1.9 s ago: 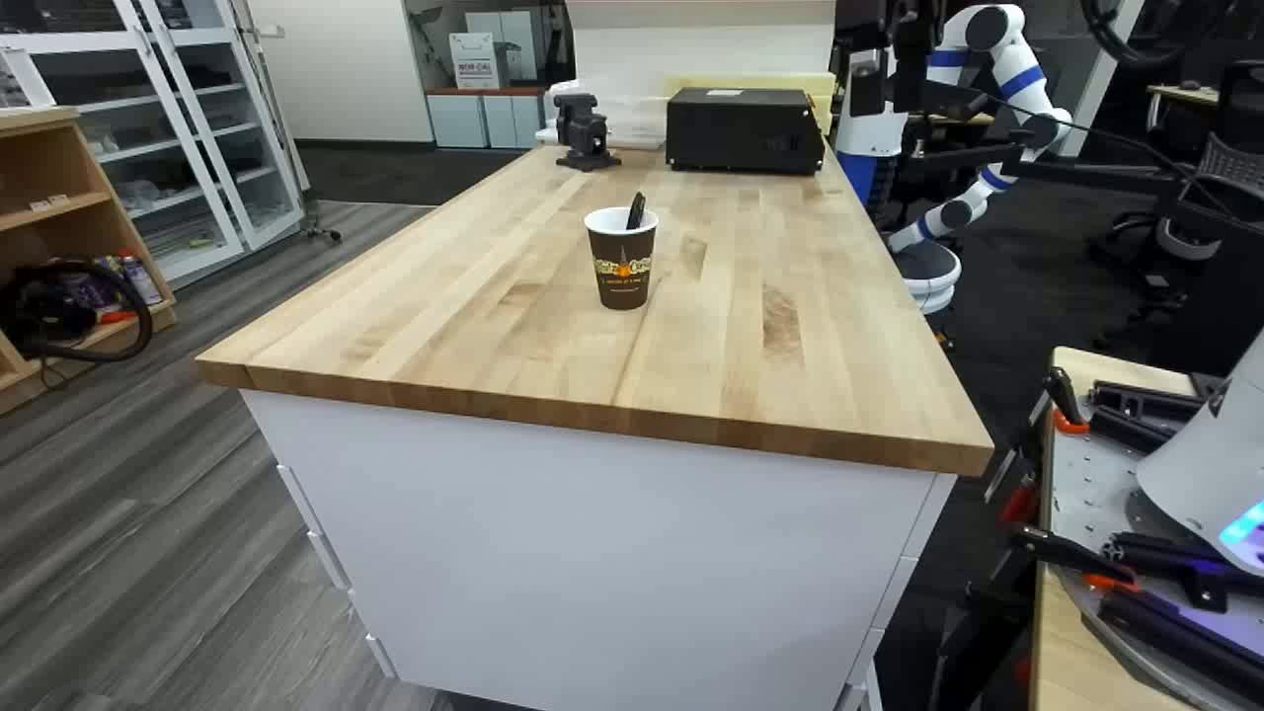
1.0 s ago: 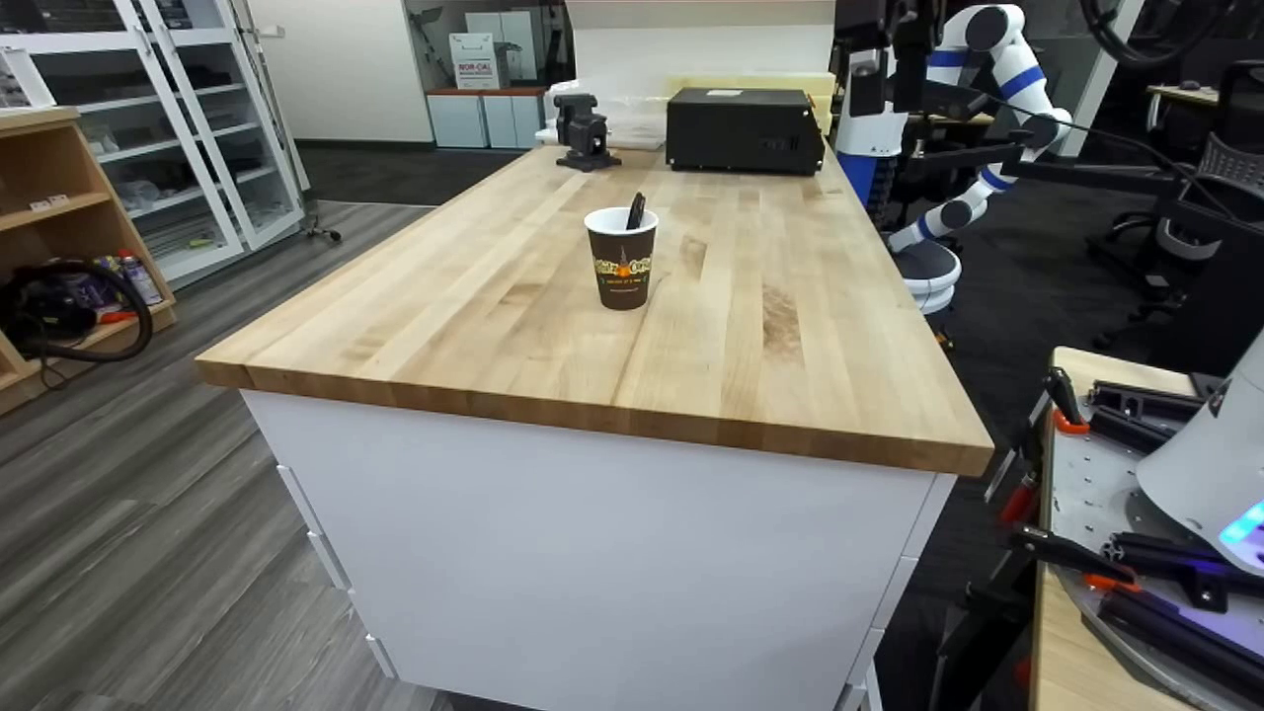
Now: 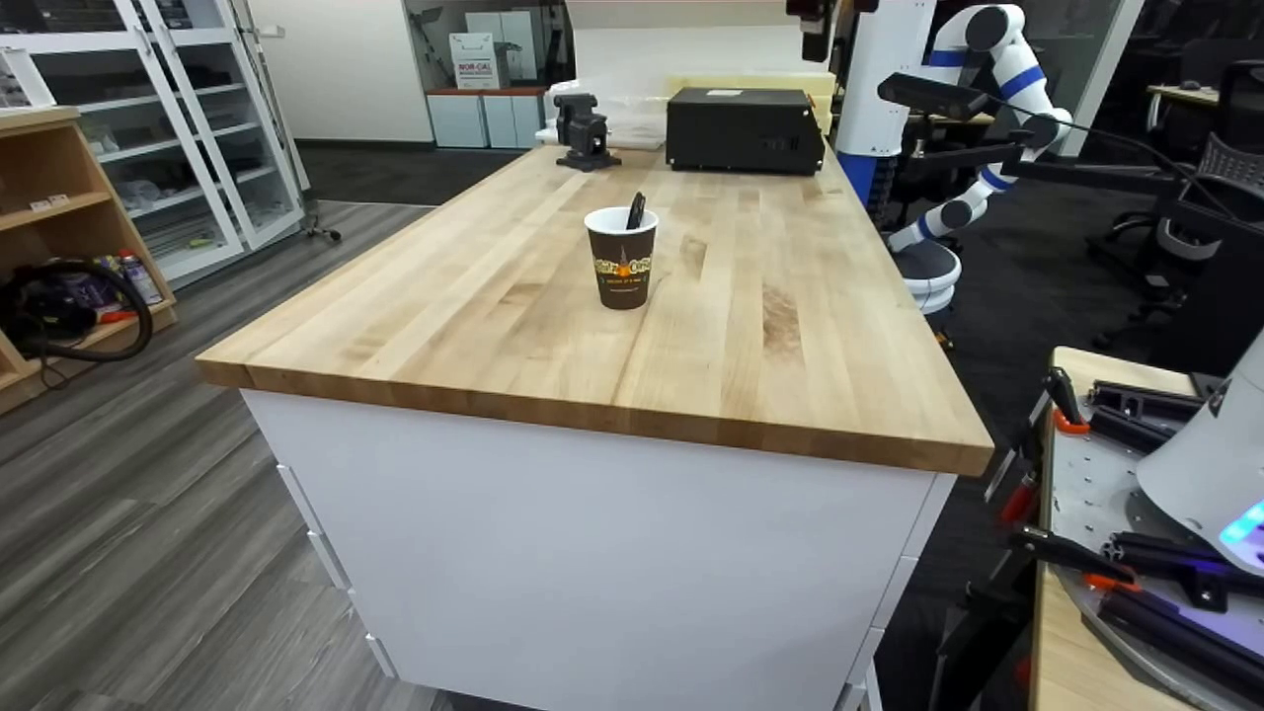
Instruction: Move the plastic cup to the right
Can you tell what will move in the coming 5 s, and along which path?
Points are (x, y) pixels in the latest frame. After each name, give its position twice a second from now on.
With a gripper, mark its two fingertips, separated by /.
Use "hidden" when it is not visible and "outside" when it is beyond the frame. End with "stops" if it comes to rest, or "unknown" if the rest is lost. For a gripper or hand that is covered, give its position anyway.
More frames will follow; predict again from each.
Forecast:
gripper: (863, 13)/(817, 58) (755, 14)/(705, 44) (715, 88)/(663, 101) (698, 146)/(646, 159) (696, 177)/(646, 197) (706, 173)/(653, 196) (712, 165)/(660, 187) (668, 143)/(611, 154) (642, 154)/(583, 161) (667, 175)/(609, 190) (667, 181)/(610, 198)

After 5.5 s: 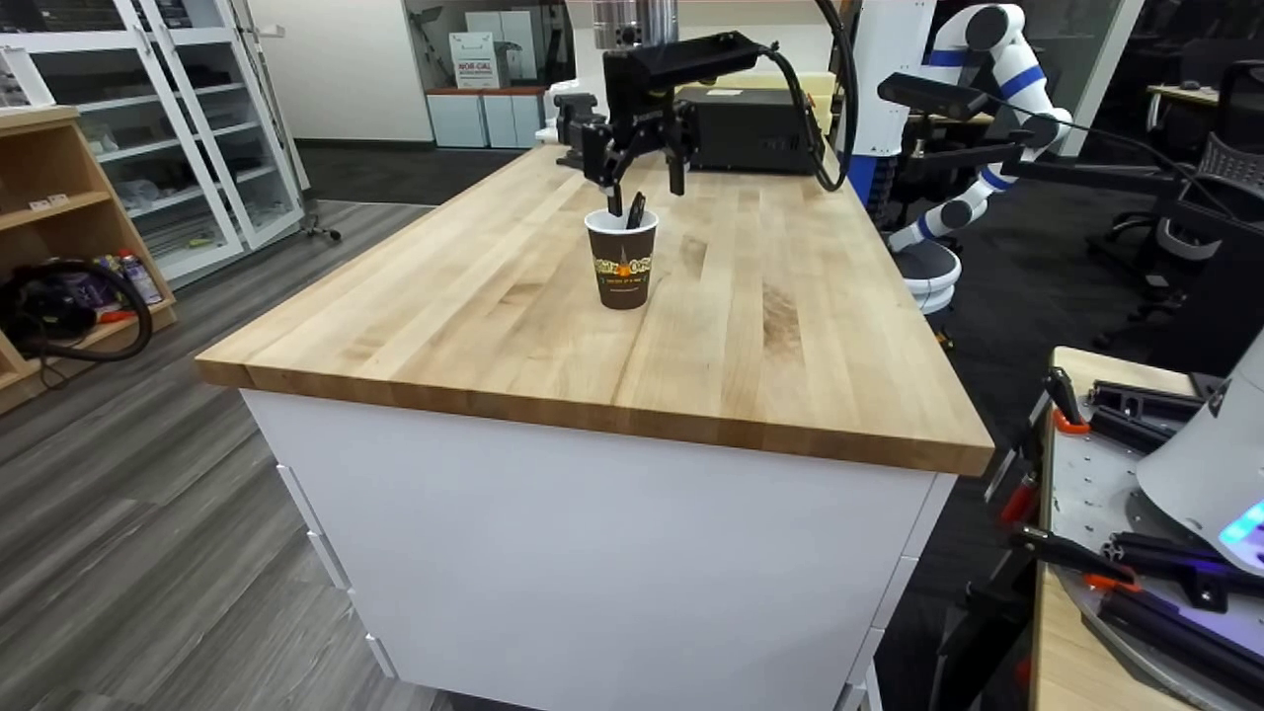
brown printed cup: (622, 257) (622, 256) (619, 251) (616, 247) (615, 245) (620, 238) (631, 211) (641, 179) (651, 157) (669, 138) (678, 113)
gripper: (674, 194)/(619, 213) (675, 198)/(627, 218) (659, 207)/(636, 217) (642, 209)/(639, 210) (637, 203)/(635, 204) (640, 193)/(638, 194) (652, 168)/(650, 169) (664, 132)/(662, 133) (674, 120)/(672, 121) (695, 98)/(693, 98) (709, 70)/(707, 70)

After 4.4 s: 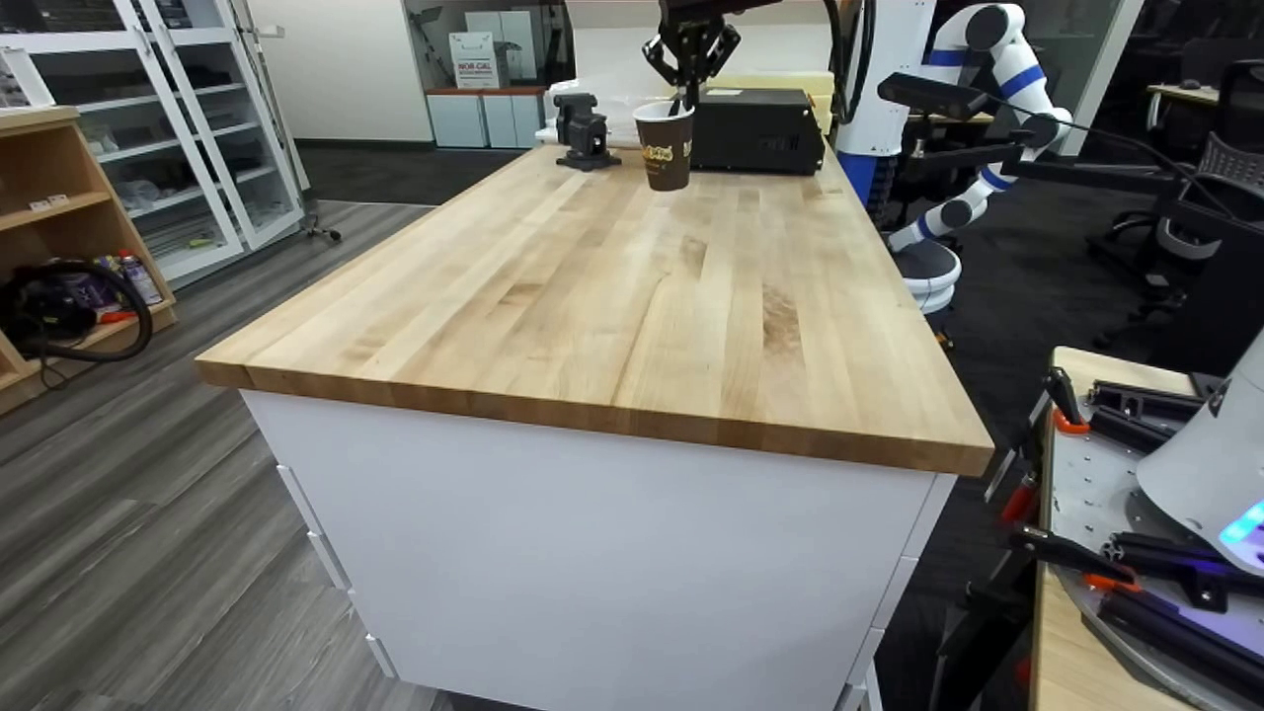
brown printed cup: (666, 144) (679, 114) (673, 109) (673, 128) (671, 143) (665, 150) (662, 159) (667, 171) stops
gripper: (691, 106)/(689, 106) (708, 74)/(706, 74) (703, 71)/(701, 72) (701, 94)/(698, 94) (696, 110)/(694, 110) (690, 119)/(689, 119) (687, 128)/(685, 128) (691, 138)/(672, 139) (700, 129)/(657, 132) (687, 120)/(637, 124) (667, 72)/(612, 82)

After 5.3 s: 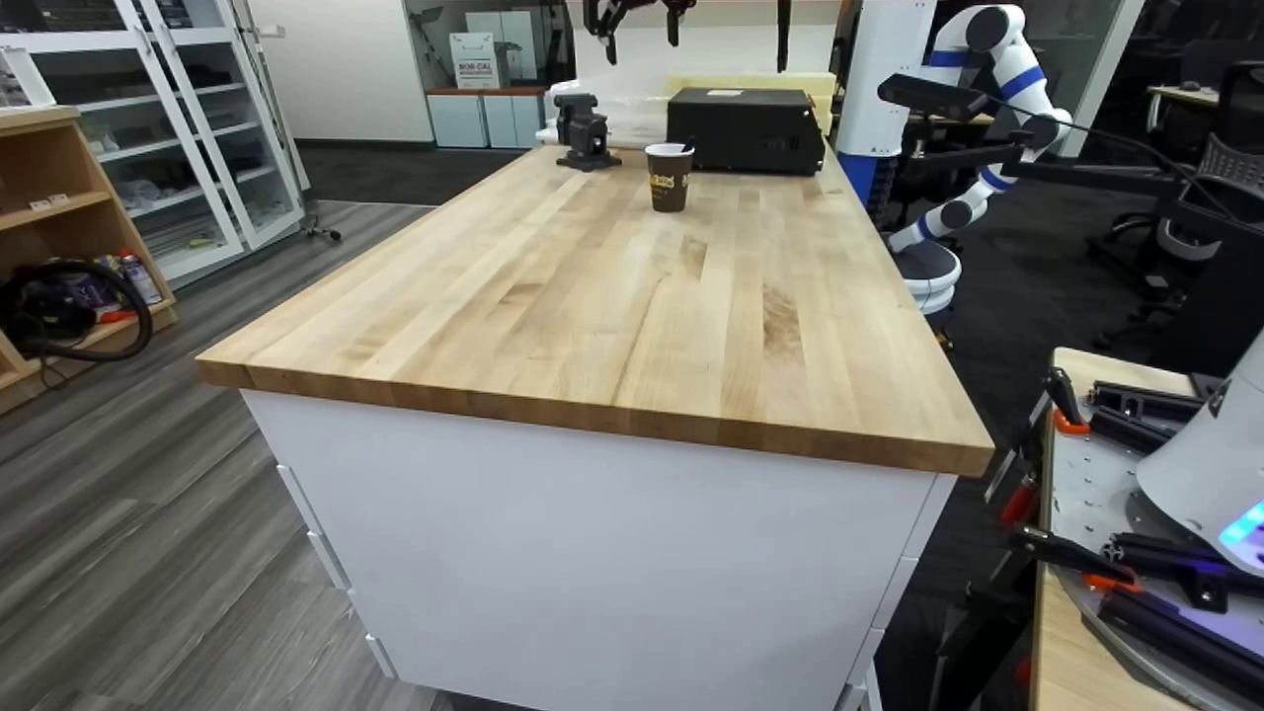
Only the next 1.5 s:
gripper: (670, 42)/(614, 59) (658, 17)/(603, 33) (672, 17)/(620, 36) (672, 18)/(621, 37)

